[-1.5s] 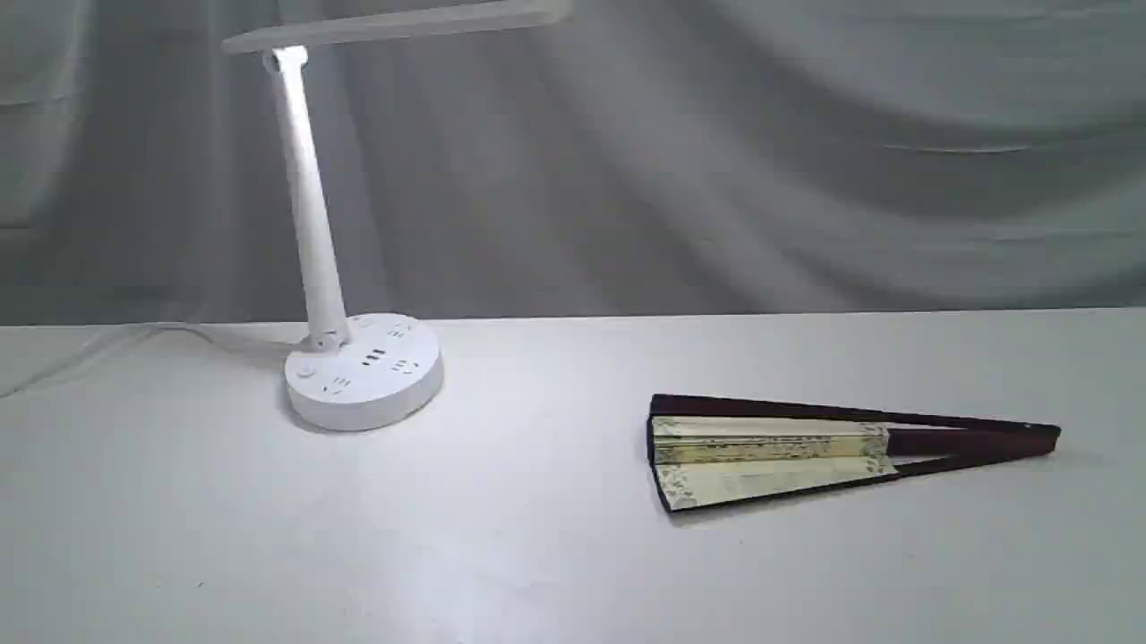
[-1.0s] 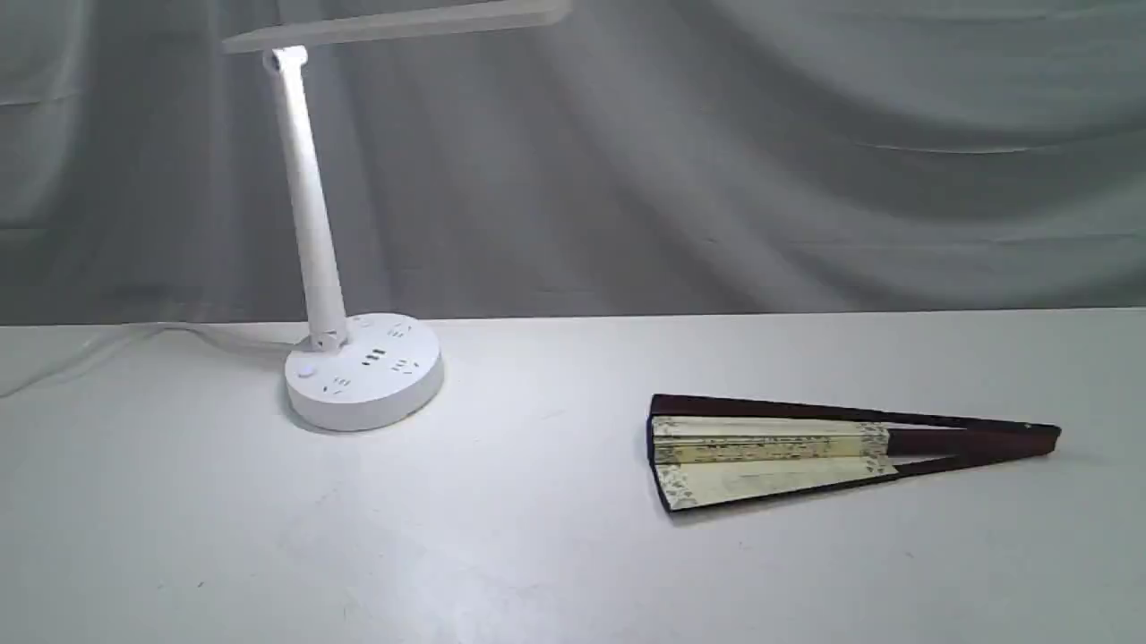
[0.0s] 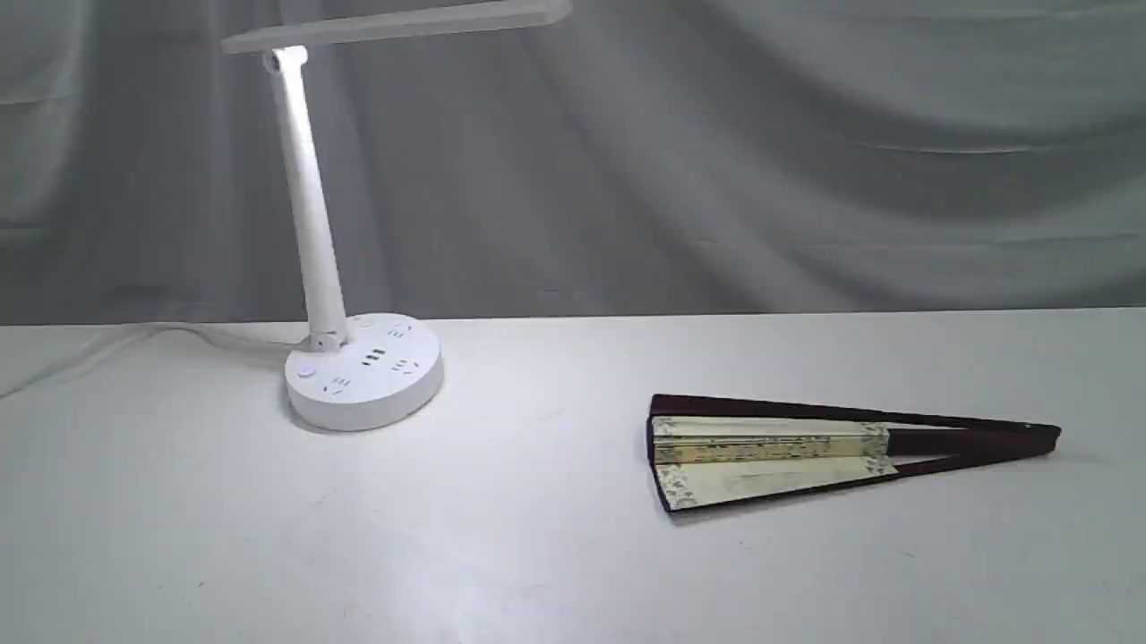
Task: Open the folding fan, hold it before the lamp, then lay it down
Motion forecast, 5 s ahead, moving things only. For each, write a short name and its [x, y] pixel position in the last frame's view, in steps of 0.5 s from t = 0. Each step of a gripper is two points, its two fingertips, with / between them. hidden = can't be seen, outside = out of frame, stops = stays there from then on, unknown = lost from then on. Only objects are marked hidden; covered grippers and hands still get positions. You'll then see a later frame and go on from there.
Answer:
robot's left gripper: outside outside outside outside outside outside [33, 447]/[51, 447] [116, 542]/[132, 541] [150, 589]/[166, 587] stops
robot's right gripper: outside outside outside outside outside outside [1084, 443]/outside [992, 438]/[1055, 441] [895, 400]/[940, 400] [778, 468]/[808, 464] [774, 472]/[804, 471]

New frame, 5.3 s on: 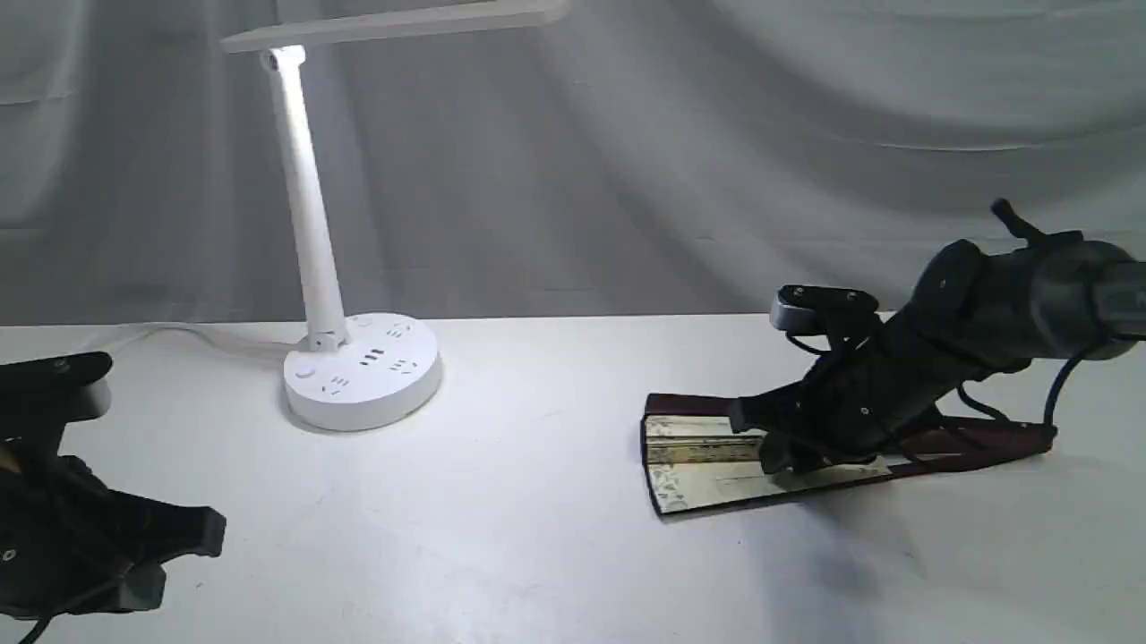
folding paper fan: [818, 453] [774, 463] [774, 467] [774, 467] [774, 467] [771, 473] [764, 487] [759, 494] [759, 494] [759, 494] [750, 497]
robot's right gripper: [763, 468]/[793, 469] [636, 496]/[667, 496] [627, 496]/[659, 497] [794, 437]/[832, 446] [905, 425]/[944, 436] [961, 477]/[1003, 496] [886, 509]/[926, 528] [769, 508]/[806, 527] [797, 443]/[829, 463] [799, 471]/[832, 490] [765, 472]/[800, 496]

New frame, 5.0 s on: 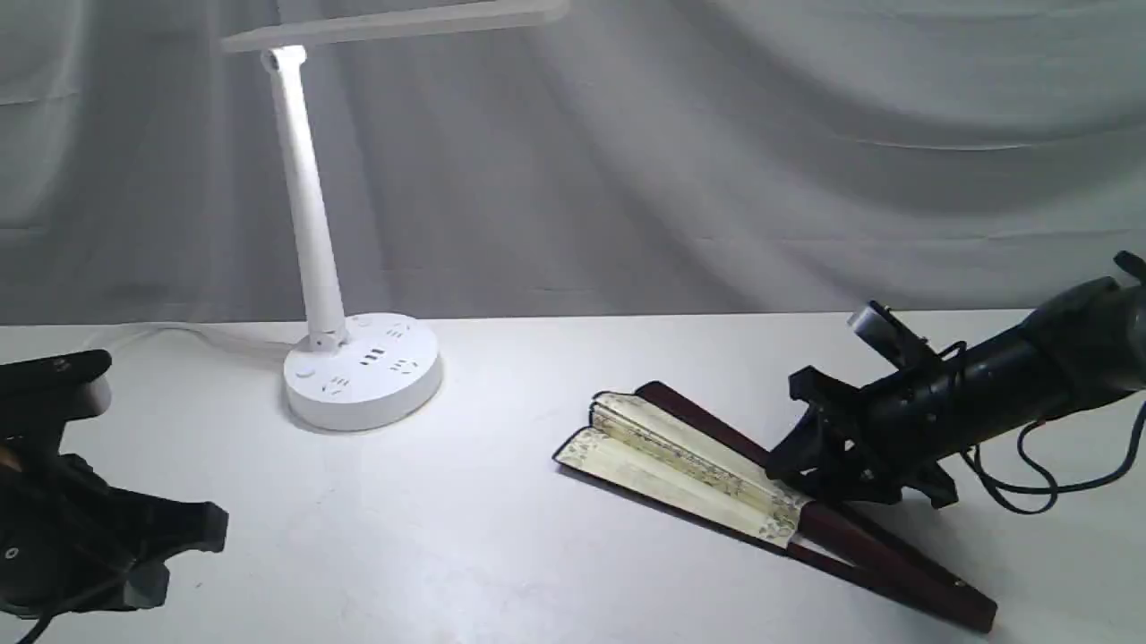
folding paper fan: [750, 497] [722, 495] [701, 437] [680, 379] [680, 338] [686, 344] [700, 422] [704, 451] stops
robot's left gripper: [156, 589]/[172, 587] [156, 589]/[172, 587] [157, 586]/[172, 584] [157, 585]/[172, 583] [158, 584]/[173, 582] [156, 596]/[159, 596] [291, 558]/[293, 558] [439, 438]/[441, 439] [405, 446]/[405, 446] [433, 420]/[433, 420] [542, 523]/[555, 499]
robot's right gripper: [765, 472]/[800, 496] [755, 484]/[764, 492] [719, 430]/[723, 438] [708, 360]/[710, 369] [710, 318]/[711, 326] [717, 305]/[718, 314] [731, 364]/[733, 374] [744, 423]/[745, 432] stops

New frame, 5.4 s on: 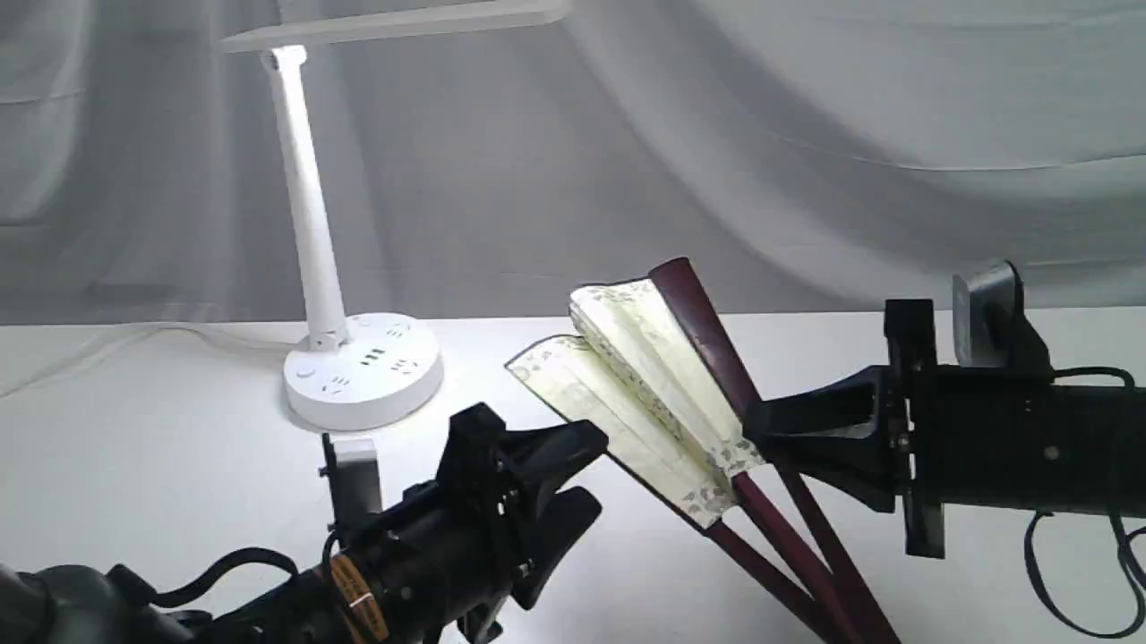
folding paper fan: [698, 444] [698, 442] [698, 440] [698, 440] [698, 440] [713, 459] [728, 476] [732, 469] [728, 456] [728, 434] [740, 415]
robot's left gripper: [598, 500]/[605, 436] [615, 512]/[616, 444] [617, 501]/[612, 431] [650, 455]/[644, 385] [651, 429]/[651, 420] [660, 438]/[660, 435] [682, 468]/[682, 466] [704, 454]/[704, 452] [697, 445]/[697, 443] [672, 416]/[672, 413] [657, 400]/[657, 397]
robot's right gripper: [745, 423]/[747, 431] [745, 424]/[747, 433] [745, 422]/[747, 430] [745, 421]/[747, 430] [745, 426]/[747, 434] [743, 432]/[746, 441] [741, 437]/[748, 461] [743, 446]/[746, 455] [747, 434]/[749, 440] [763, 399]/[765, 406] [782, 394]/[784, 400]

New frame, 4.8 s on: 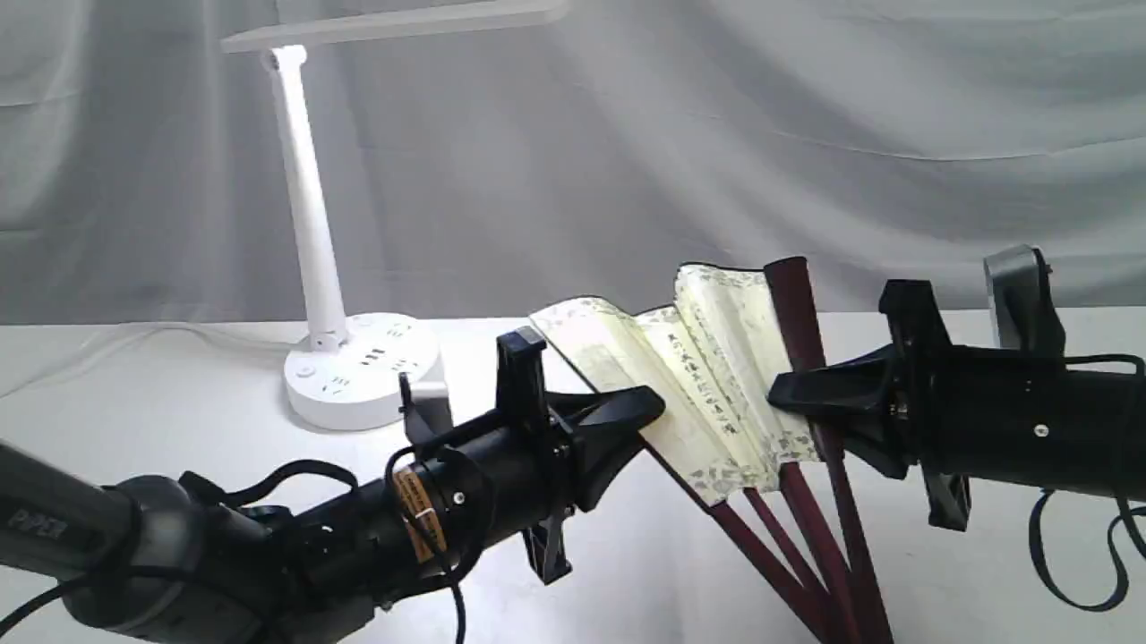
folding paper fan: [729, 424] [756, 401] [772, 372] [774, 314] [760, 307] [755, 341] [751, 337] [743, 321] [737, 309] [732, 308] [727, 320]
robot's left gripper: [662, 407]/[662, 405] [642, 381]/[642, 378] [616, 351]/[615, 349] [559, 326]/[558, 324] [523, 317]/[523, 314] [520, 321]/[520, 318] [509, 321]/[509, 319] [496, 310]/[496, 307] [486, 280]/[486, 277] [475, 279]/[474, 277] [462, 286]/[461, 283]
robot's right gripper: [771, 396]/[773, 402] [838, 373]/[839, 380] [897, 355]/[898, 362] [970, 327]/[971, 334] [963, 358]/[963, 366] [952, 418]/[952, 426] [951, 417]/[951, 425] [950, 413]/[950, 421] [948, 403]/[947, 412] [949, 405]/[948, 414] [951, 388]/[950, 398]

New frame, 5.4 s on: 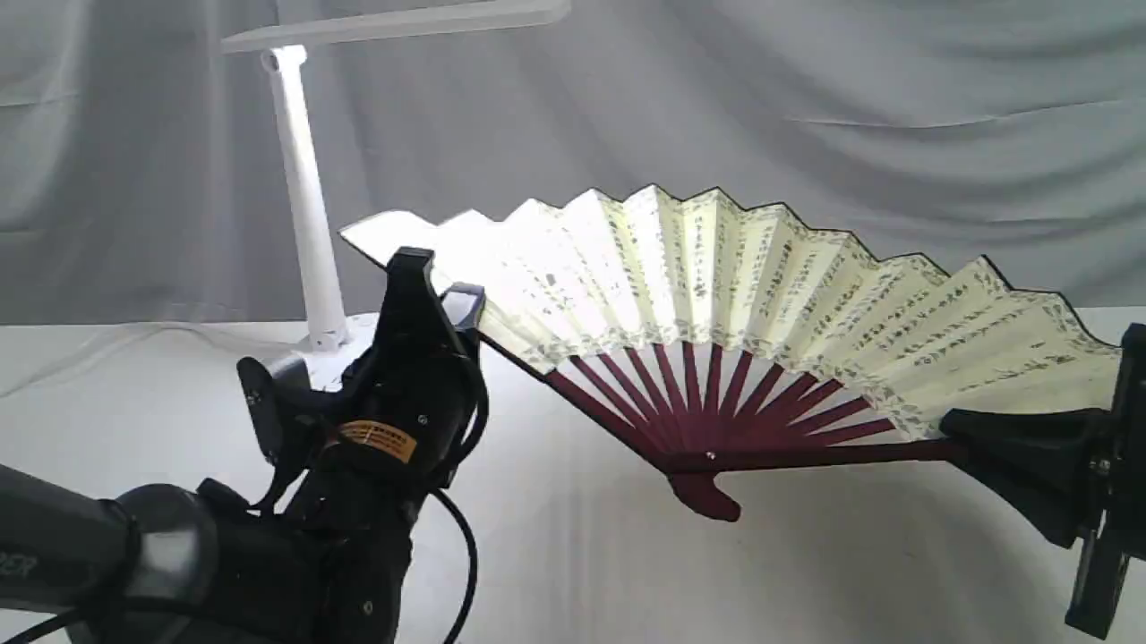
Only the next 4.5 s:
folding paper fan: [723, 329] [723, 334] [741, 334] [745, 393] [745, 354] [736, 347] [682, 204] [668, 226] [656, 242] [632, 208]
robot's left gripper: [462, 292]/[462, 289] [459, 302]/[459, 299] [464, 307]/[463, 304] [476, 405]/[475, 401] [469, 362]/[469, 358] [457, 358]/[456, 354] [404, 181]/[403, 177] [380, 228]/[378, 224] [380, 246]/[379, 242] [352, 246]/[350, 242]
robot's right gripper: [944, 434]/[943, 445] [943, 440]/[942, 451] [984, 432]/[983, 443] [987, 443]/[986, 454] [1006, 389]/[1005, 400] [985, 369]/[984, 380] [914, 285]/[913, 297] [908, 289]/[908, 300] [900, 293]/[900, 304] [870, 251]/[870, 262]

